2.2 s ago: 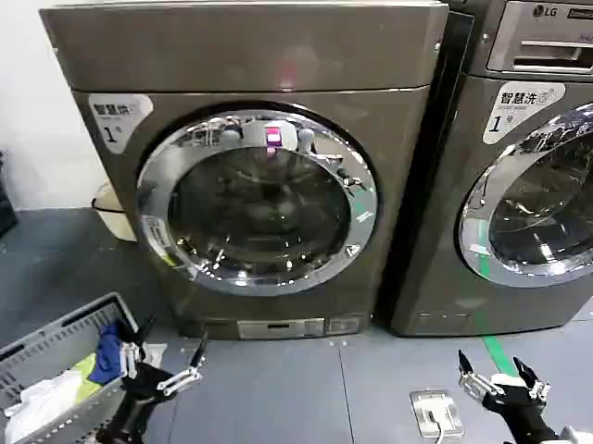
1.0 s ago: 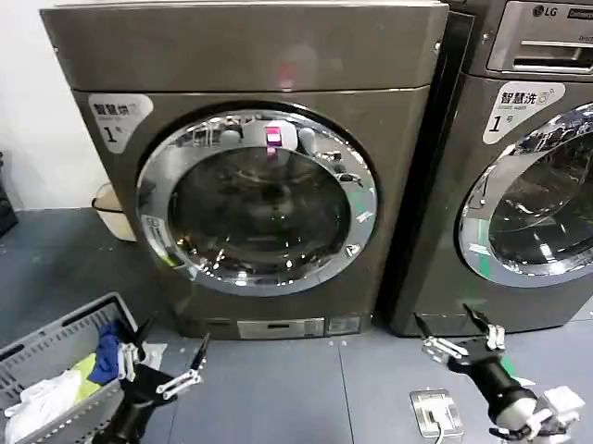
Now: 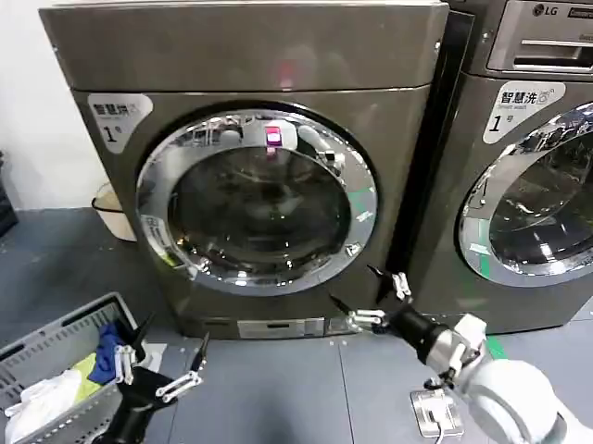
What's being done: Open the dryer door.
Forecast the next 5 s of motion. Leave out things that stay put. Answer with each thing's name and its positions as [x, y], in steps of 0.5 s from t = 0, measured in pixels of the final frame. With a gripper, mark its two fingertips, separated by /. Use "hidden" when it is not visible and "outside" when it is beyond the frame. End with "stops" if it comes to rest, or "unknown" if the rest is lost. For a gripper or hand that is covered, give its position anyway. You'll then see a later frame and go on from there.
robot's left gripper: [155, 312]/[199, 327] [154, 315]/[199, 329] [147, 315]/[193, 328] [142, 314]/[188, 326] [139, 311]/[186, 323] stops
robot's right gripper: [327, 273]/[356, 251] [291, 256]/[319, 234] [250, 252]/[278, 229] [222, 255]/[250, 230] [201, 246]/[230, 222] [180, 245]/[210, 221] [164, 241]/[195, 218] [152, 241]/[184, 217] [140, 236]/[173, 214] [139, 234]/[170, 213] [134, 236]/[165, 215]

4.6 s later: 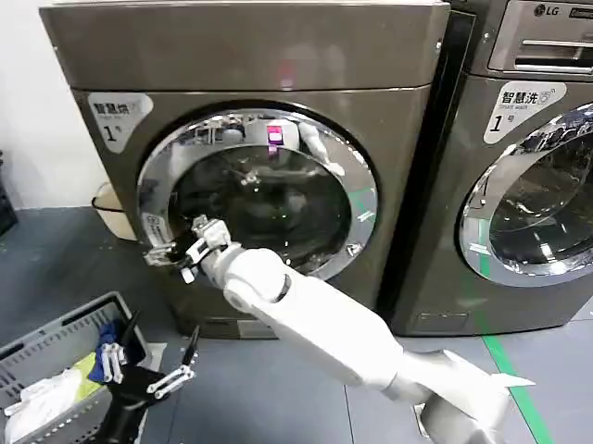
round chrome-rimmed glass dryer door: [258, 203] [258, 203] [257, 204] [256, 206] [252, 212] [249, 223] [249, 239] [251, 256] [259, 269] [264, 276] [269, 281]
robot's left gripper: [140, 307]/[187, 320] [140, 307]/[187, 319] [139, 306]/[187, 318] [135, 306]/[183, 318] [112, 310]/[160, 321] [41, 316]/[92, 321] outside/[37, 314] [9, 269]/[61, 278] [93, 245]/[133, 267] [169, 251]/[199, 282] [215, 252]/[241, 286]
robot's right gripper: [138, 234]/[170, 213] [131, 237]/[163, 216] [128, 242]/[158, 220] [125, 256]/[153, 231] [122, 272]/[149, 243] [121, 300]/[146, 265] [128, 341]/[149, 300] [147, 400]/[157, 345] [186, 417]/[188, 356] [280, 358]/[289, 306] [352, 320]/[369, 277]

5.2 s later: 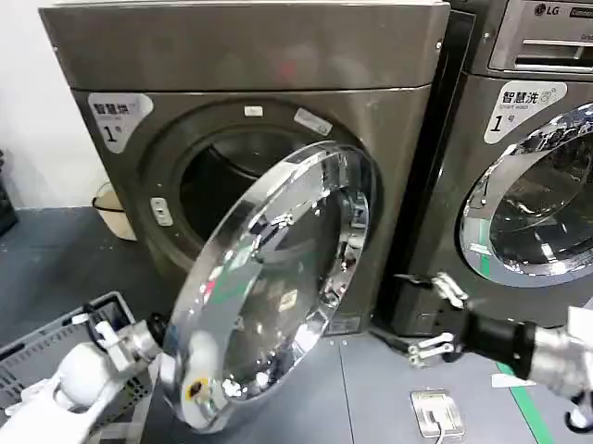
round chrome-rimmed glass dryer door: [271, 284] [314, 297] [384, 309] [456, 310] [495, 292] [499, 269] [497, 260] stops
robot's left gripper: [233, 252]/[259, 288] [276, 258]/[299, 298] [328, 262]/[348, 306] [376, 270]/[393, 316] [425, 275]/[439, 324] [445, 255]/[459, 301] [444, 255]/[458, 301] [390, 237]/[414, 280] [214, 226]/[246, 233] [87, 278]/[122, 268] [47, 315]/[79, 295]
robot's right gripper: [382, 314]/[403, 272] [519, 287]/[563, 259] outside outside stops

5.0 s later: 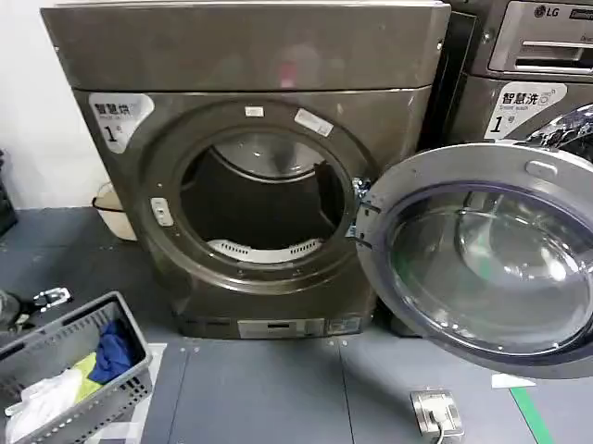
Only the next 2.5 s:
robot's left gripper: [47, 315]/[79, 295] [37, 340]/[65, 314] [47, 350]/[75, 324] stops

